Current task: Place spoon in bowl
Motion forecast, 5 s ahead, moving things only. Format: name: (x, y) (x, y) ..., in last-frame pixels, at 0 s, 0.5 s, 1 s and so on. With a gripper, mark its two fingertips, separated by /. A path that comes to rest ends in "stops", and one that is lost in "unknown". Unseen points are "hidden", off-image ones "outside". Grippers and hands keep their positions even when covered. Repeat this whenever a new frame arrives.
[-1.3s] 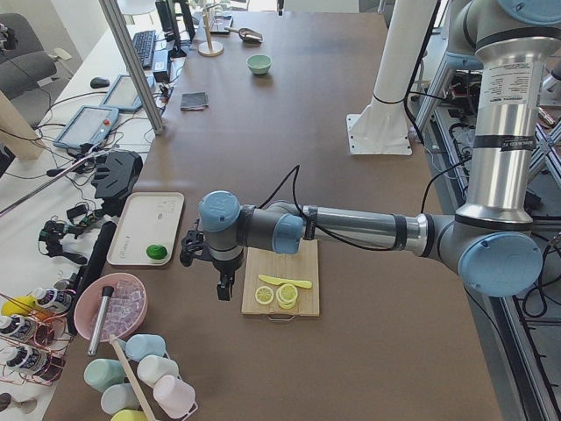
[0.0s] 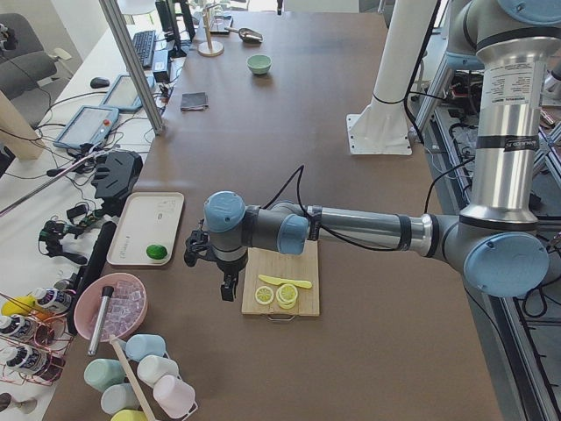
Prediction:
light green bowl: (259, 64) (259, 64) (259, 64) (259, 64) (259, 64) (259, 64) (259, 64) (259, 64) (259, 64) (264, 71) (270, 79)
left gripper: (228, 301)/(230, 294) (230, 302)/(232, 295) (232, 303)/(234, 296) (235, 303)/(237, 296) (236, 290)/(238, 283) (237, 275)/(239, 269) (240, 264)/(242, 258) (248, 258)/(250, 252) (255, 252)/(257, 246) (259, 250)/(260, 244) (262, 248)/(263, 242)
right gripper: (280, 15)/(280, 13) (280, 15)/(280, 13) (280, 15)/(280, 13) (280, 15)/(280, 13) (273, 24)/(273, 22) (266, 34)/(266, 31) (261, 43)/(261, 40) (259, 52)/(259, 49) (257, 60)/(257, 57) (264, 67)/(264, 64) (272, 73)/(272, 70)

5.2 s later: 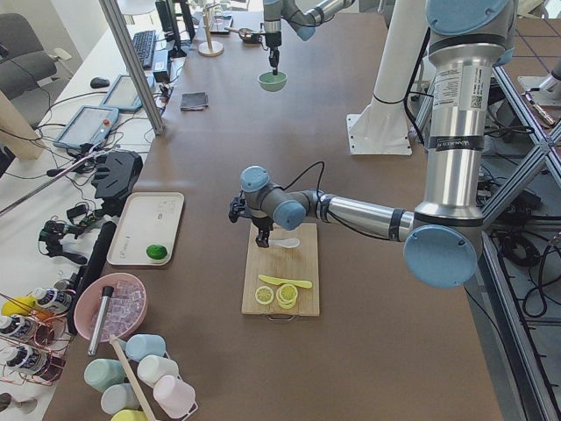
white spoon: (283, 243) (283, 243) (283, 242) (278, 204) (272, 156) (280, 133) (287, 127) (292, 129) (297, 131) stops
light green bowl: (273, 82) (284, 96) (295, 111) (300, 118) (304, 124) (303, 128) stops
left gripper: (263, 247)/(264, 241) (263, 246)/(264, 241) (264, 244)/(265, 241) (259, 206)/(261, 204) (255, 159)/(257, 157) (266, 136)/(267, 134) (268, 136)/(269, 133) (265, 146)/(267, 143) (262, 157)/(264, 152) (246, 206)/(250, 204) (231, 254)/(238, 255)
right gripper: (275, 75)/(275, 73) (286, 90)/(286, 87) (297, 104)/(297, 102) (303, 112)/(303, 109) (307, 116)/(307, 113) (303, 109)/(303, 105) (295, 96)/(296, 92) (286, 80)/(287, 76) (277, 63)/(278, 60) (276, 44)/(276, 41) (276, 27)/(276, 25)

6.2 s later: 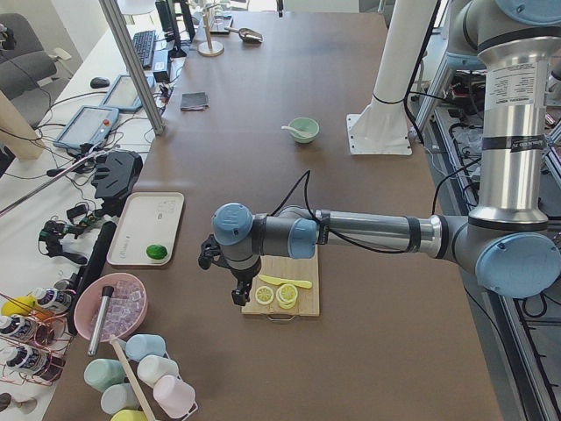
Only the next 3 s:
left gripper: (238, 305)/(246, 303) (239, 310)/(247, 307) (240, 314)/(248, 311) (241, 318)/(249, 315) stops

